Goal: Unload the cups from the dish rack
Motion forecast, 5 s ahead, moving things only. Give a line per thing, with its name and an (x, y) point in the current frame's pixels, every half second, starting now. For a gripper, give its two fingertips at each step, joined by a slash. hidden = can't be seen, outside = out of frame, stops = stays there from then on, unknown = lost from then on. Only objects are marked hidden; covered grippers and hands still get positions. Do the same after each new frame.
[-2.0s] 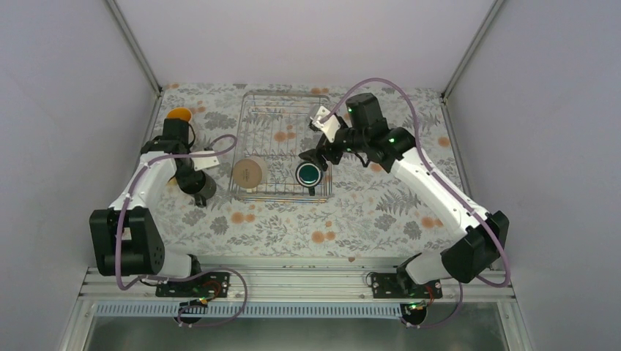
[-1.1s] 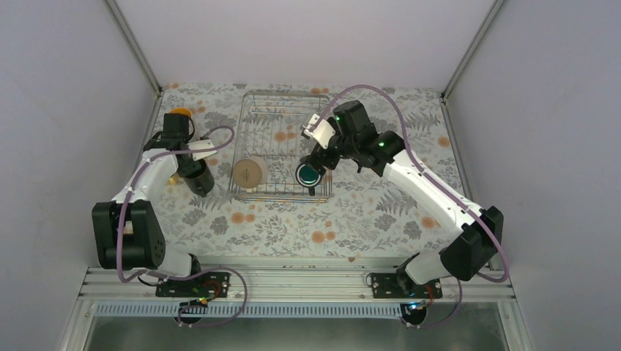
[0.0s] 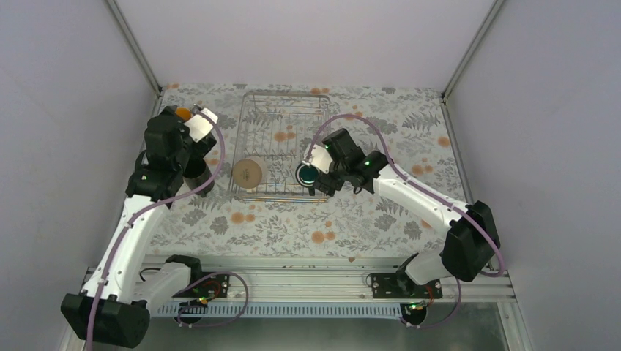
dark green mug: (308, 175) (307, 175) (303, 174) (297, 171) (291, 168) (290, 161) (288, 152) stops
beige mug: (249, 173) (249, 173) (248, 171) (243, 167) (239, 164) stops
robot's left gripper: (176, 107)/(206, 129) (191, 105)/(220, 127) (197, 105)/(225, 126) (199, 107)/(226, 128) (200, 107)/(227, 129) (201, 108)/(229, 130) (204, 109)/(231, 131) (206, 113)/(232, 135) stops
robot's right gripper: (317, 182)/(330, 154) (317, 190)/(329, 162) (306, 187)/(314, 158) (298, 183)/(306, 156) (296, 181)/(303, 155) (289, 165)/(297, 139) (278, 141)/(288, 117) (289, 135)/(302, 112) (305, 146)/(315, 125) (302, 165)/(309, 151) (294, 152)/(297, 146)

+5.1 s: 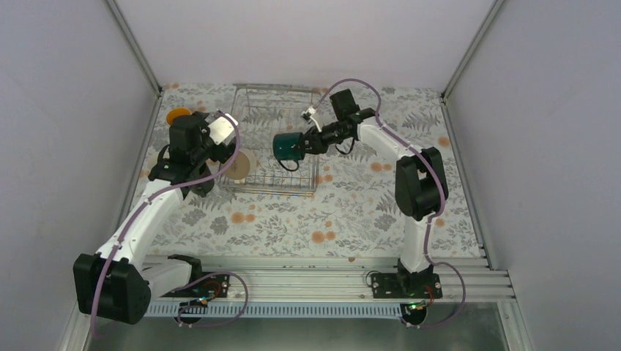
dark green mug: (288, 147) (307, 124) (363, 106) (404, 134) (406, 144) stops
robot's left gripper: (209, 115)/(234, 137) (208, 113)/(235, 136) (201, 110)/(228, 132) (196, 110)/(225, 132) (200, 121)/(225, 145) (209, 132)/(229, 159) (229, 143)/(244, 171) (236, 140)/(250, 167) (239, 145)/(253, 172) stops
robot's right gripper: (294, 149)/(296, 146) (305, 136)/(305, 136) (379, 98)/(379, 97) (403, 138)/(403, 137) (402, 146)/(404, 145) (400, 134)/(424, 120) (381, 135)/(406, 119) (375, 148)/(399, 132) (375, 151)/(399, 136) (374, 154)/(398, 138) (374, 157)/(398, 141)

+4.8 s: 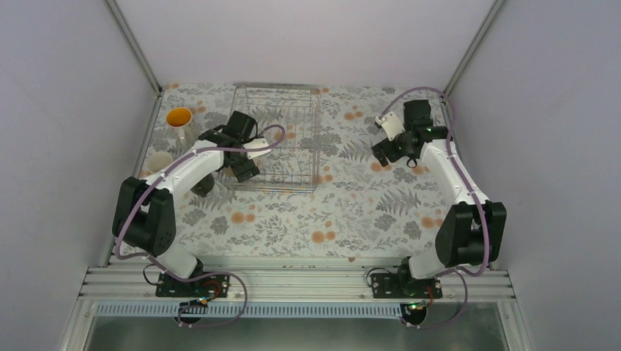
beige mug: (240, 163) (240, 163) (239, 163) (243, 161) (260, 148) (267, 134) (268, 114) (260, 113) (262, 119) hidden hidden
robot's left gripper: (238, 147)/(250, 173) (237, 147)/(249, 172) (236, 147)/(249, 172) (246, 140)/(258, 166) (264, 122)/(273, 148) (273, 127)/(277, 139) (258, 123)/(264, 136) (247, 99)/(262, 126) (255, 96)/(266, 120) (262, 119)/(267, 133) (262, 122)/(263, 124)
robot's right gripper: (374, 154)/(398, 138) (374, 158)/(398, 142) (374, 158)/(398, 142) (374, 150)/(398, 134) (357, 139)/(377, 122) (332, 144)/(345, 132) (325, 142)/(335, 131) (310, 134)/(322, 118) (315, 148)/(328, 132) (324, 147)/(340, 129) (332, 145)/(349, 124)

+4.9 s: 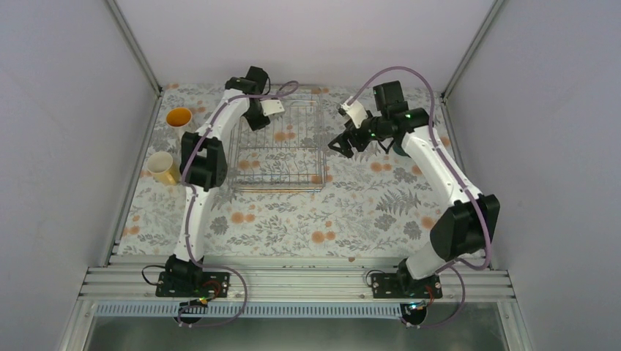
robot's left gripper: (262, 124)/(262, 126) (327, 114)/(328, 117) (353, 160)/(353, 163) (376, 193)/(375, 196) (380, 192)/(376, 201) (380, 182)/(373, 200) (358, 102)/(361, 138) (268, 103)/(285, 135) (191, 145)/(227, 157) (173, 172)/(211, 174) (171, 181)/(207, 178)
robot's right gripper: (330, 145)/(347, 126) (366, 130)/(395, 111) (420, 126)/(463, 117) (443, 128)/(492, 123) (436, 130)/(483, 122) (434, 130)/(480, 123) (409, 129)/(450, 115) (385, 150)/(418, 134) (380, 164)/(412, 151) (379, 168)/(412, 158) (375, 173)/(407, 162)

